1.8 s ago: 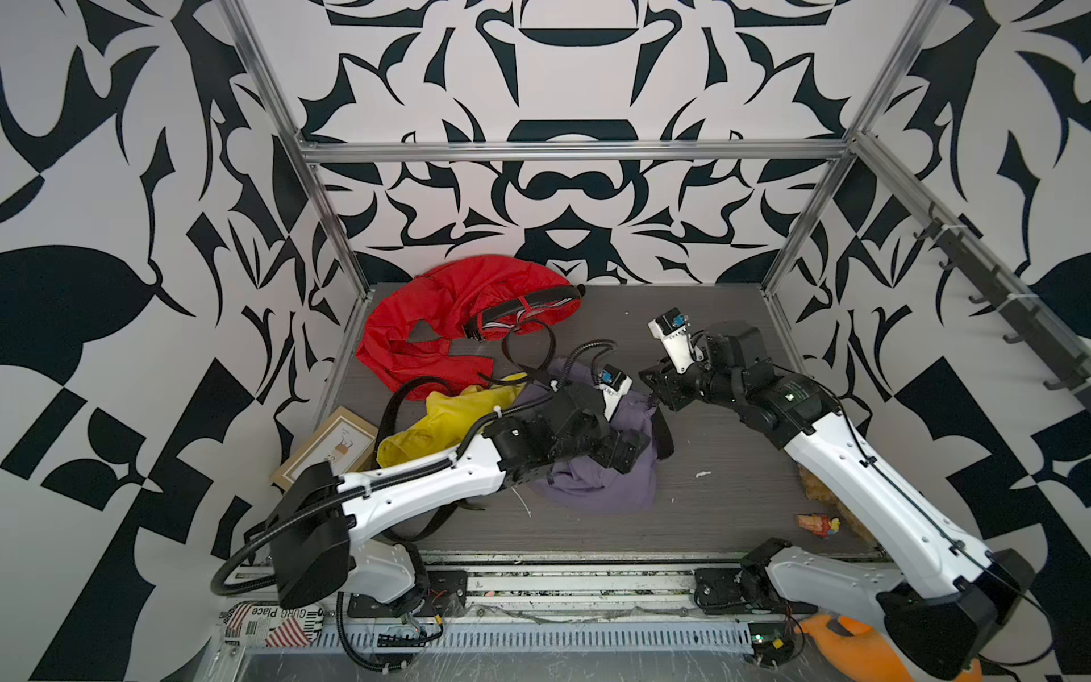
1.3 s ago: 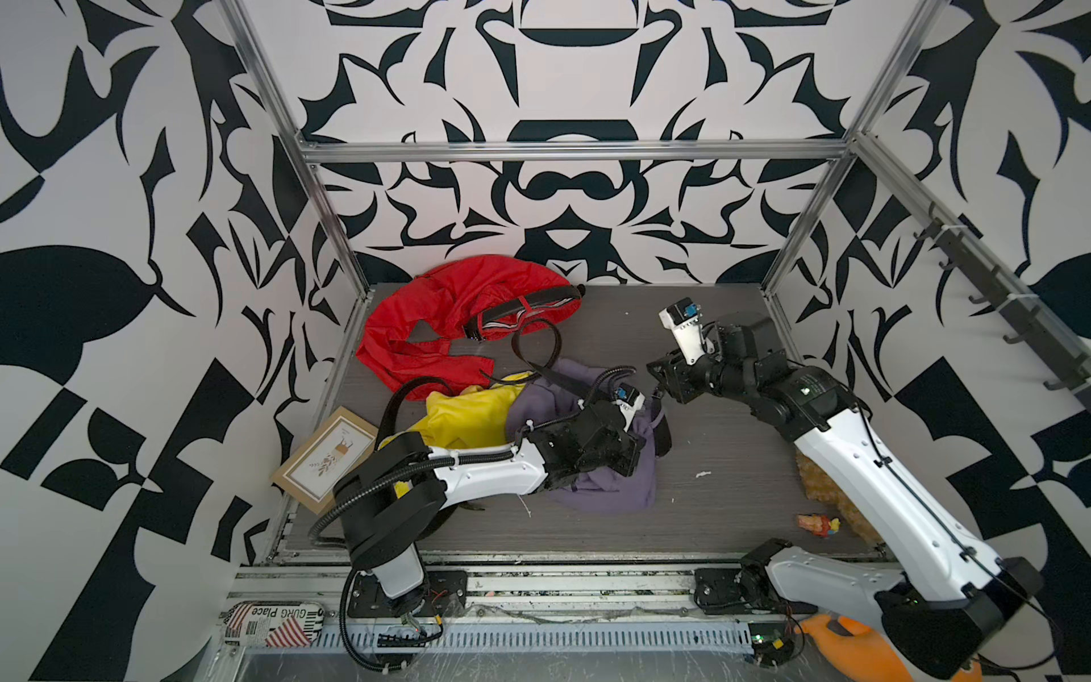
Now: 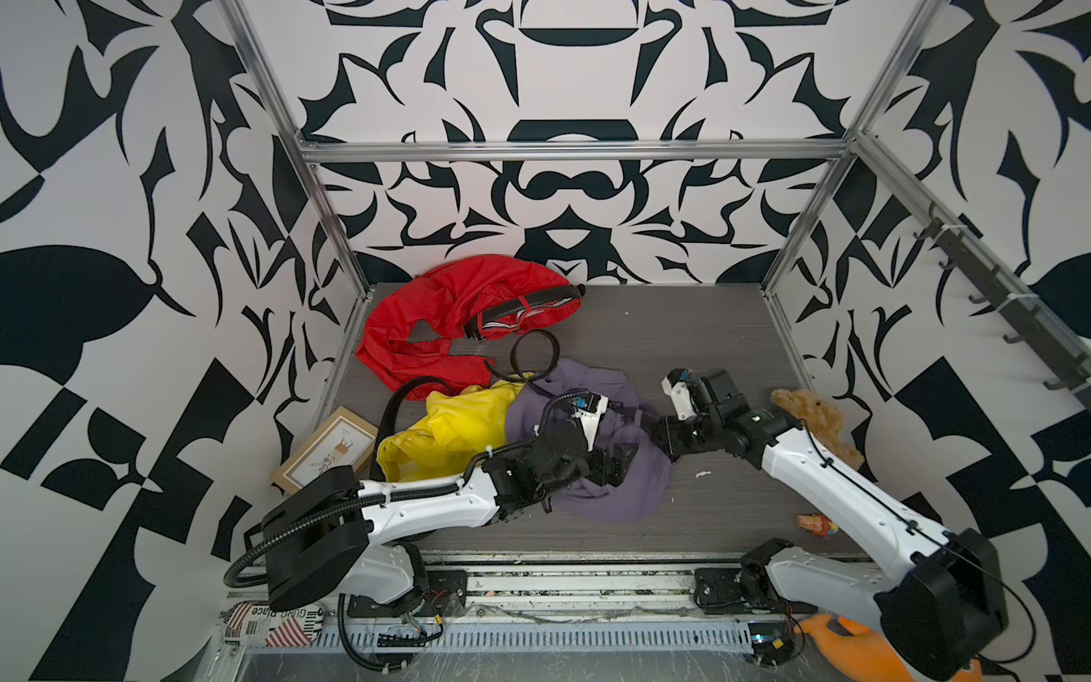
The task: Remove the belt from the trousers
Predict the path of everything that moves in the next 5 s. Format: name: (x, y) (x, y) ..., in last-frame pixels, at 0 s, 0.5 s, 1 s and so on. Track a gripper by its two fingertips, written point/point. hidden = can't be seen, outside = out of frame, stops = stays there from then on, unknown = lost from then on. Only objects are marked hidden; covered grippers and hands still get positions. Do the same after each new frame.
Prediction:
black leather belt: (585, 399) (585, 401) (586, 401) (587, 401) (589, 401) (590, 401) (592, 402) (593, 394) (593, 381) (555, 401) (531, 419)
robot's left gripper: (599, 428)/(635, 444) (609, 413)/(644, 415) (612, 427)/(637, 420) (612, 414)/(637, 405) (624, 416)/(647, 407) (625, 418)/(647, 408) (627, 408)/(639, 401) (629, 402)/(629, 401) (625, 354)/(625, 354) (573, 428)/(574, 428) (538, 444)/(549, 444)
robot's right gripper: (651, 435)/(664, 434) (659, 469)/(667, 470) (660, 464)/(667, 465) (663, 463)/(671, 464) (665, 461)/(674, 462) (667, 458)/(676, 459) (669, 457)/(679, 458) (667, 454)/(688, 456) (653, 424)/(679, 420) (626, 425)/(641, 419) (577, 494)/(585, 490)

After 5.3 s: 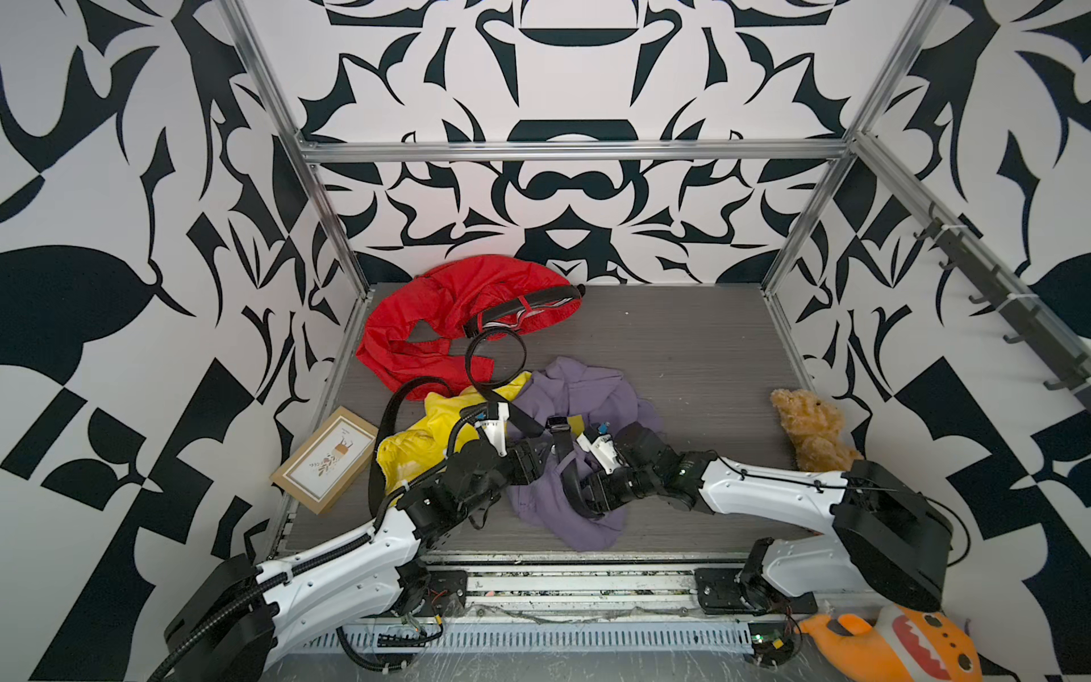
black leather belt: (528, 419) (528, 418) (530, 418) (537, 419) (543, 423) (546, 427) (531, 431) (517, 434) (506, 436) (522, 439) (527, 440)
robot's left gripper: (530, 441)/(550, 439) (532, 418)/(552, 410) (550, 424)/(570, 415) (564, 444)/(584, 435) (580, 447)/(592, 441) (580, 435)/(587, 433) (538, 420)/(544, 419) (523, 454)/(529, 453) (514, 454)/(519, 454) (515, 444)/(518, 443) (509, 452)/(536, 439)
robot's right gripper: (571, 500)/(581, 496) (572, 499)/(581, 495) (574, 500)/(583, 495) (580, 507)/(590, 503) (589, 521)/(599, 516) (601, 515)/(616, 507) (615, 450)/(635, 442) (565, 484)/(575, 476) (590, 487)/(590, 487) (626, 484)/(627, 484) (628, 485)/(628, 485)

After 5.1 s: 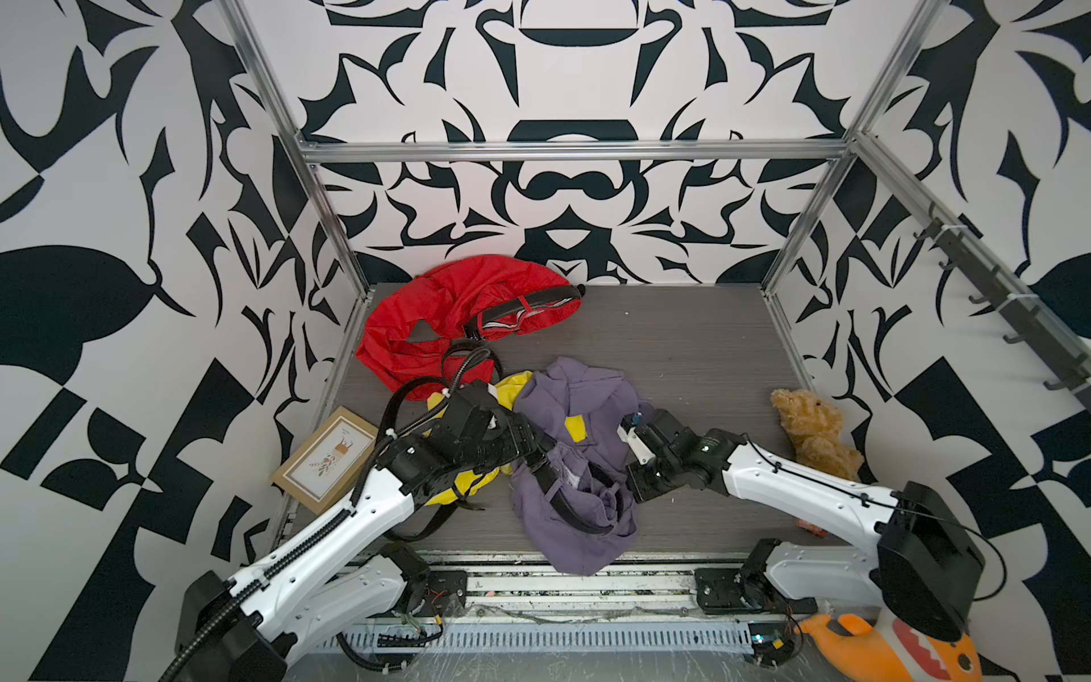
black leather belt: (527, 440) (527, 441) (527, 441) (530, 426) (537, 389) (517, 411) (518, 416) (528, 405) (579, 376) (580, 389) (554, 421)
purple trousers: (576, 462) (577, 462) (577, 462) (581, 452) (588, 426) (578, 441) (578, 443) (584, 436) (620, 416) (638, 418) (638, 420)
yellow trousers: (448, 442) (448, 442) (448, 443) (449, 444) (452, 447) (449, 447) (450, 447) (453, 445) (465, 441) stops
robot's left gripper: (512, 447)/(541, 433) (512, 461)/(550, 445) (527, 454)/(547, 444) (497, 426)/(515, 417) (436, 370)/(454, 360) (464, 392)/(479, 385) (468, 391)/(483, 385) (457, 390)/(473, 384) (440, 332)/(459, 327) (373, 374)/(389, 360) (375, 401)/(399, 381)
robot's right gripper: (628, 485)/(628, 485) (629, 484)/(630, 484) (630, 484)/(631, 484) (646, 465)/(647, 465) (680, 404)/(681, 404) (644, 422)/(668, 409) (586, 443)/(609, 421) (604, 414)/(633, 398) (716, 372)/(759, 371) (742, 380)/(783, 384) (743, 402)/(759, 404)

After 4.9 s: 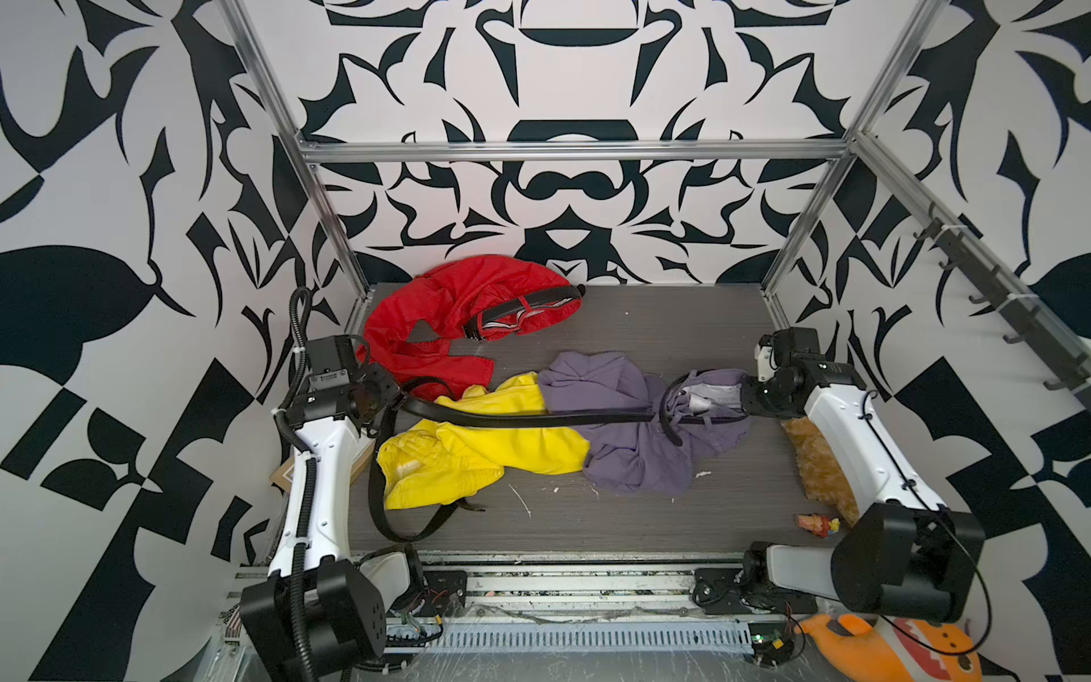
black leather belt: (549, 419) (576, 428) (576, 430) (576, 430) (569, 436) (577, 429) (586, 373) (559, 336) (532, 298) (513, 288) (495, 277)
robot's left gripper: (374, 395)/(389, 382) (464, 333)/(515, 337) (627, 411)/(652, 446) (638, 415)/(652, 433) (642, 437)/(643, 438) (631, 429)/(631, 429) (566, 376)/(567, 377) (489, 310)/(489, 310) (475, 239)/(476, 239) (453, 212)/(455, 213) (384, 167)/(385, 167)
robot's right gripper: (743, 402)/(759, 404) (747, 398)/(763, 401) (737, 396)/(759, 400) (733, 398)/(757, 402) (723, 402)/(752, 408) (702, 417)/(731, 420) (710, 408)/(738, 411) (719, 411)/(749, 415) (724, 418)/(753, 423) stops

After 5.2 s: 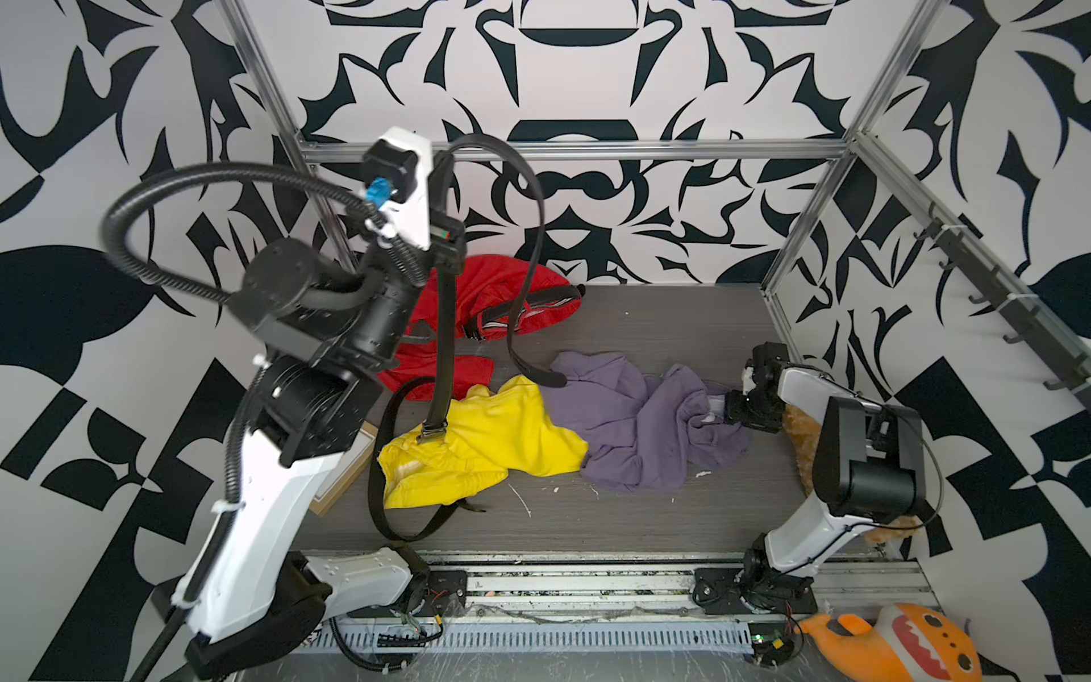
black leather belt: (488, 273) (603, 262) (685, 292) (694, 375) (645, 384) (620, 379) (636, 375) (652, 371) (664, 368) (685, 363) (701, 357)
purple trousers: (641, 423) (641, 423) (642, 423) (643, 423) (640, 420) (641, 407) (656, 402) (671, 397) (680, 394) (686, 390) (699, 375)
yellow trousers: (474, 442) (474, 442) (474, 442) (474, 442) (475, 441) (477, 436) (486, 436) (496, 436) (501, 436) stops
robot's left gripper: (450, 159)/(451, 159) (623, 206)/(624, 206) (687, 149)/(688, 149) (680, 310)/(681, 310) (642, 300)/(645, 300) (597, 329)/(629, 328) (551, 331)/(589, 333) (534, 405)/(562, 406) (532, 418)/(550, 419) (519, 421)/(520, 421) (476, 404)/(489, 401)
robot's right gripper: (725, 420)/(751, 426) (704, 391)/(733, 396) (707, 395)/(736, 401) (703, 407)/(730, 412) (627, 430)/(652, 430) (606, 411)/(631, 409) (647, 391)/(672, 393) (664, 384)/(695, 384) (593, 405)/(622, 390) (641, 379)/(673, 370) (665, 366)/(696, 361)

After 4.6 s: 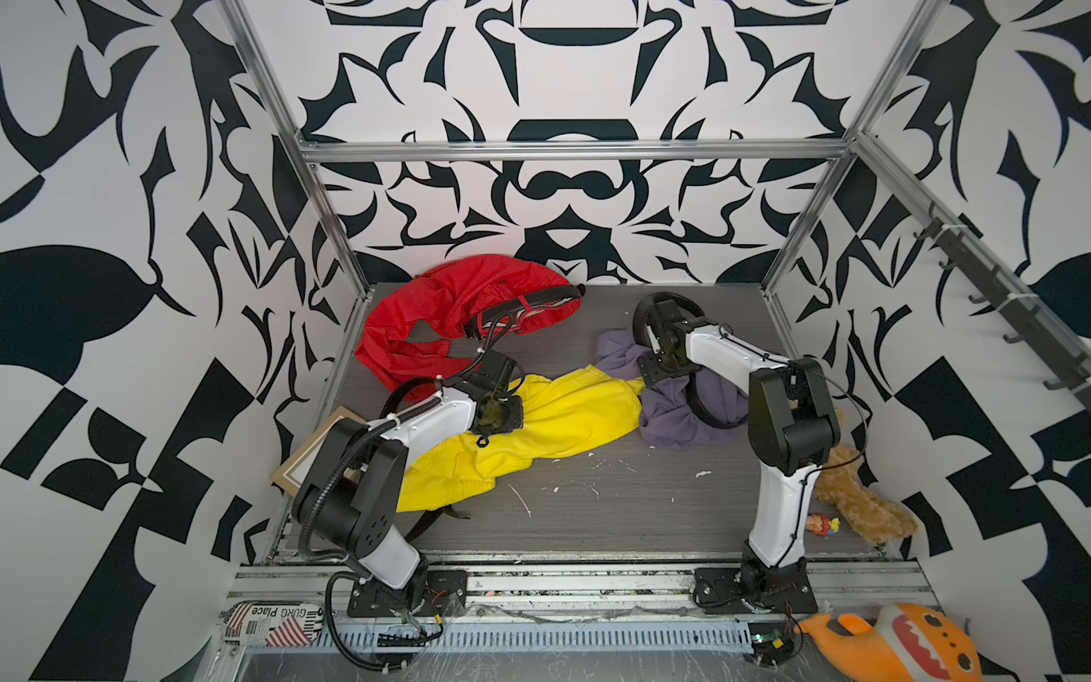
purple trousers: (687, 389) (702, 372) stops
yellow trousers: (511, 433) (503, 435) (499, 435) (491, 436) (466, 440) (447, 443) stops
red trousers: (457, 319) (457, 319) (457, 319) (457, 319) (457, 319) (457, 319) (457, 319) (457, 318) (456, 317) (455, 315) (529, 325)
black belt with red loops: (523, 310) (523, 310) (523, 310) (523, 310) (523, 310) (523, 310) (523, 310) (525, 308) (529, 304) (532, 298) (602, 326)
robot's left gripper: (511, 422)/(511, 422) (478, 400)/(501, 394) (557, 398)/(589, 398) (478, 394)/(517, 384) (429, 395)/(472, 381) (382, 387)/(433, 368) (450, 316)/(495, 311) (499, 302)/(535, 312) (524, 298)/(555, 314) (527, 305)/(529, 306) (574, 261)/(576, 262)
robot's right gripper: (649, 378)/(681, 369) (663, 364)/(694, 359) (615, 378)/(647, 374) (586, 412)/(608, 407) (530, 383)/(531, 383) (448, 438)/(471, 417) (541, 393)/(570, 370) (591, 390)/(623, 375) (595, 384)/(627, 372) (601, 380)/(633, 368) (623, 382)/(656, 373)

